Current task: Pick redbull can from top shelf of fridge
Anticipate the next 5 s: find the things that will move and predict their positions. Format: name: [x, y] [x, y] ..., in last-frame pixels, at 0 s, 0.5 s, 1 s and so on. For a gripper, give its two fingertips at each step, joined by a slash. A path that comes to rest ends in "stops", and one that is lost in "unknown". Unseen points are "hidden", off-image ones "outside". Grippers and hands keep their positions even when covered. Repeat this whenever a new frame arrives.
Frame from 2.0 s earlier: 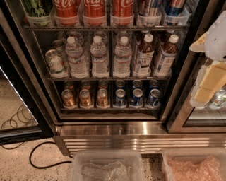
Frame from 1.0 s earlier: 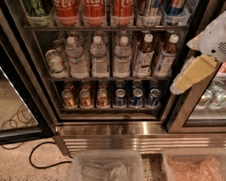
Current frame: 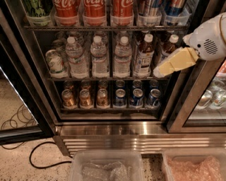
robot gripper with yellow fingers: [156, 73]/[184, 39] [154, 68]/[186, 35] [153, 63]/[189, 31] [137, 55]/[176, 30] [124, 45]/[165, 27] [119, 41]/[161, 25] [118, 37]/[160, 22] [119, 36]/[159, 21] [122, 33]/[158, 20] [125, 30]/[158, 19] [127, 28]/[159, 17]

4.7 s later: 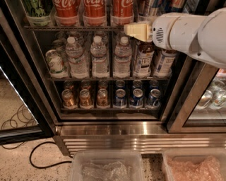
robot gripper with yellow fingers: [125, 29]/[158, 18] [129, 27]/[159, 16] [133, 24]/[162, 13] [136, 20]/[164, 10] [135, 14]/[165, 4] [134, 17]/[163, 7] [132, 20]/[161, 10] [132, 20]/[160, 11] [135, 15]/[162, 6] [135, 14]/[162, 5] [136, 11]/[161, 3]

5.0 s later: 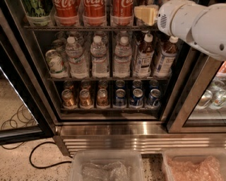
silver and blue Red Bull can: [150, 8] [150, 8] [150, 8] [150, 8] [150, 7] [149, 3] [150, 2] [151, 1] [152, 2] [150, 1] [150, 1]
robot gripper with yellow fingers: [136, 11]/[161, 3] [137, 10]/[161, 3] [138, 9]/[160, 4] [140, 8]/[160, 4] [141, 7]/[160, 2] [140, 3]/[159, 1] [140, 1]/[159, 0] [141, 1]/[161, 0] [142, 2]/[162, 0] [140, 0]/[160, 0] [139, 0]/[160, 0]

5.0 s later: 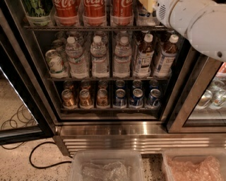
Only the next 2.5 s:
silver and blue Red Bull can: [150, 1] [151, 2] [153, 4] [153, 8] [152, 15] [151, 19]
robot gripper with yellow fingers: [139, 0]/[160, 0] [141, 2]/[162, 1] [143, 5]/[164, 1] [143, 9]/[165, 4] [141, 18]/[165, 10] [140, 24]/[165, 14]

